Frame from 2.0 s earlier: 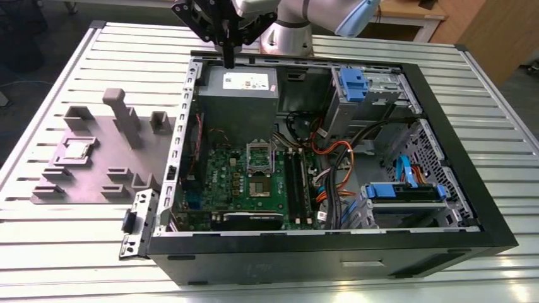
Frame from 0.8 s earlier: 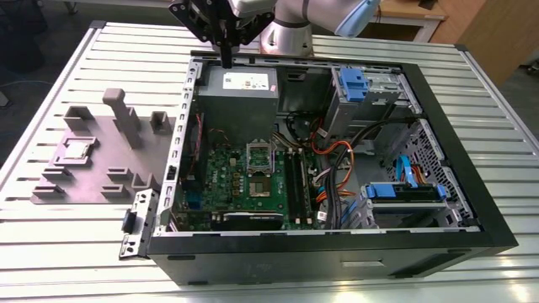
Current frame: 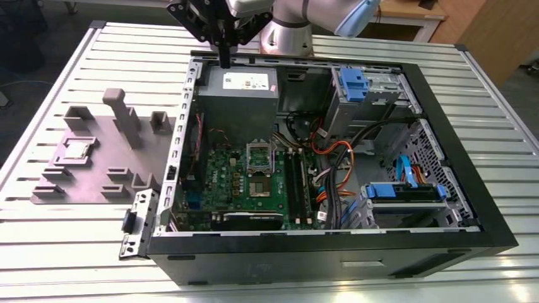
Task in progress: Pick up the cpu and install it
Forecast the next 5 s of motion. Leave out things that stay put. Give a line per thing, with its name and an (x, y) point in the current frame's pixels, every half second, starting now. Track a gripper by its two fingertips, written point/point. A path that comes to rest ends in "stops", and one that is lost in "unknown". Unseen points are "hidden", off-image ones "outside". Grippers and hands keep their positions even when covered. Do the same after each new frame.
gripper: (228, 68)/(228, 68) (227, 68)/(226, 68) (226, 68)/(226, 68) (226, 68)/(225, 68) (224, 68)/(224, 68) (223, 68)/(222, 68) (221, 68)/(221, 68) (219, 68)/(219, 68) stops

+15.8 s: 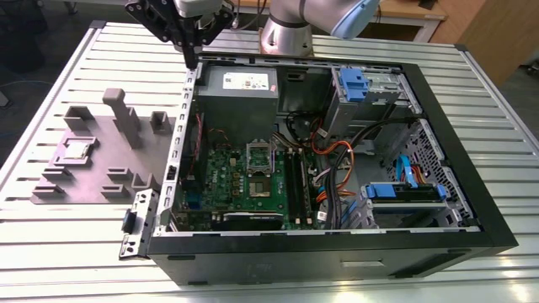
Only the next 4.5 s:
gripper: (195, 69)/(195, 69) (193, 69)/(192, 69) (193, 69)/(192, 69) (190, 69)/(190, 69) (183, 68)/(183, 68) (177, 68)/(177, 68) (176, 68)/(175, 68) stops

